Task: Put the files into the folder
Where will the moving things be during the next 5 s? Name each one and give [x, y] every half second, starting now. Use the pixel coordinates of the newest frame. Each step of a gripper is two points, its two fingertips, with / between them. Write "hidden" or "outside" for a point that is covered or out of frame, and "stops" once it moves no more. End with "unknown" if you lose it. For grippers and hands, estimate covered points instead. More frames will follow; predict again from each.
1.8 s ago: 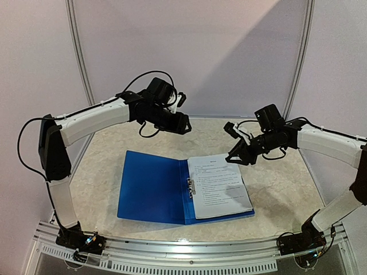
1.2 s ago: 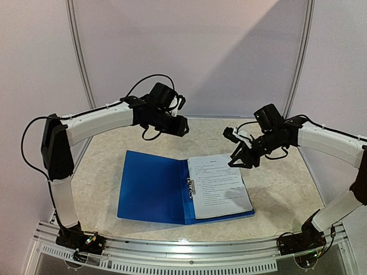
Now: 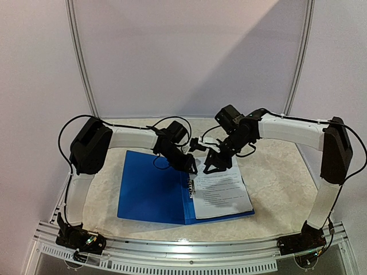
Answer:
robot's left gripper: [191, 171]/[196, 172] [191, 171]/[195, 171] [191, 170]/[195, 171] [190, 170]/[194, 171] [190, 169]/[195, 170] [191, 160]/[196, 160] [189, 163]/[194, 163] [184, 172]/[191, 173] stops
robot's right gripper: [205, 173]/[206, 165] [197, 185]/[197, 176] [191, 184]/[192, 176] [191, 184]/[191, 180] [191, 183]/[191, 183] [191, 186]/[191, 186] [191, 190]/[191, 189] [193, 194]/[193, 194] [193, 196]/[193, 195] stops

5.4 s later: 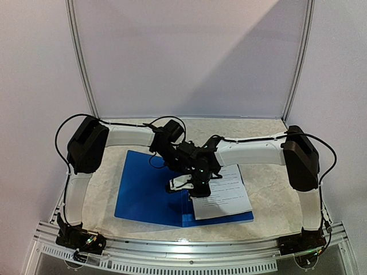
stack of white printed papers: [218, 186] [218, 186] [218, 186] [217, 188] [217, 189] [218, 189] [217, 191] [214, 194] [213, 193] [214, 191] [216, 190]
robot's left gripper: [186, 173]/[191, 173] [186, 173]/[191, 173] [186, 173]/[192, 173] [186, 173]/[192, 173] [186, 173]/[192, 173] [187, 174]/[193, 174] [187, 174]/[193, 174] [188, 174]/[194, 174] [188, 173]/[195, 174] [135, 130]/[147, 129] [119, 184]/[131, 180]

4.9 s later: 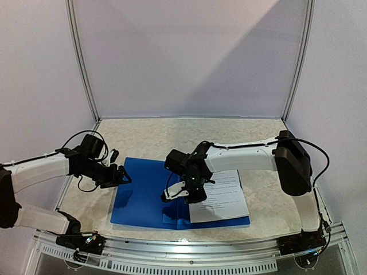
blue folder: [179, 193] [184, 194] [186, 195] [186, 195] [186, 196] [186, 197] [186, 197] [187, 198] [187, 199] [185, 199] [183, 199]
stack of white printed papers: [216, 190] [220, 190] [222, 190] [222, 190] [222, 190] [222, 190] [223, 190] [224, 187] [223, 185] [222, 193] [221, 197]
robot's left gripper: [119, 184]/[131, 181] [133, 139]/[143, 135] [186, 161]/[192, 159] [201, 170]/[205, 168] [201, 179]/[204, 177] [203, 177]/[205, 175] [203, 177]/[205, 175] stops
robot's right gripper: [191, 201]/[191, 200] [197, 203]/[197, 203] [199, 203]/[199, 203] [199, 203]/[199, 203] [199, 203]/[199, 203] [198, 203]/[198, 202] [197, 201]/[197, 200] [200, 200]/[200, 199] [200, 201]/[200, 201] [194, 206]/[193, 205] [191, 202]/[188, 197]

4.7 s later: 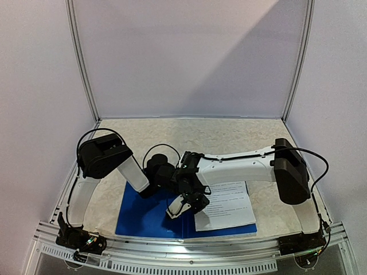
robot's left gripper: [205, 179]/[206, 177] [206, 179]/[207, 178] [207, 173]/[211, 169] [186, 136]/[197, 136] [163, 164]/[174, 166] [190, 155]/[196, 154] [199, 169]/[203, 168] [199, 178]/[203, 177] [198, 182]/[202, 181] stops
robot's right gripper: [194, 206]/[193, 205] [188, 196]/[184, 189] [200, 180]/[197, 171] [223, 169]/[223, 160] [206, 185]/[207, 177] [193, 196]/[194, 189] [187, 195]/[189, 190] [188, 198]/[190, 193] [189, 198]/[190, 196] [188, 196]/[188, 196] [189, 201]/[189, 201]

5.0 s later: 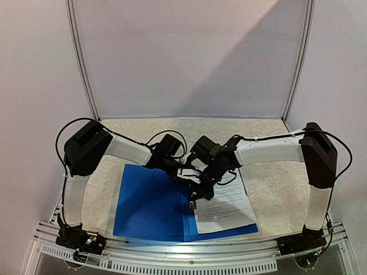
blue folder: [183, 202] [186, 206] [188, 209] stops
robot's right gripper: [189, 200]/[189, 200] [193, 210]/[193, 210] [198, 213]/[198, 213] [198, 215]/[198, 214] [199, 215]/[198, 214] [198, 216]/[198, 216] [197, 216]/[197, 216] [196, 217]/[196, 217] [196, 219]/[196, 219] [197, 219]/[195, 216] [197, 217]/[194, 212]

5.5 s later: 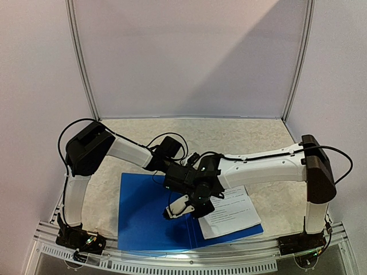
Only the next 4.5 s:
blue folder: [186, 209] [187, 209] [187, 209] [187, 208] [188, 207] [193, 206] [202, 206] [210, 205] [213, 200] [216, 196]
robot's left gripper: [199, 185]/[202, 184] [203, 159]/[211, 158] [154, 149]/[167, 148] [114, 190]/[128, 185] [125, 201]/[137, 196] [150, 172]/[161, 170] [185, 157]/[202, 160] [217, 168]/[232, 174] [221, 168]/[237, 176] [218, 186]/[232, 194]
robot's right gripper: [196, 212]/[192, 204] [208, 201]/[204, 192] [236, 175]/[238, 161] [232, 184]/[236, 172] [230, 196]/[233, 185] [231, 203]/[233, 194] [228, 201]/[231, 193] [232, 195]/[236, 188] [241, 189]/[245, 182] [259, 177]/[265, 169]

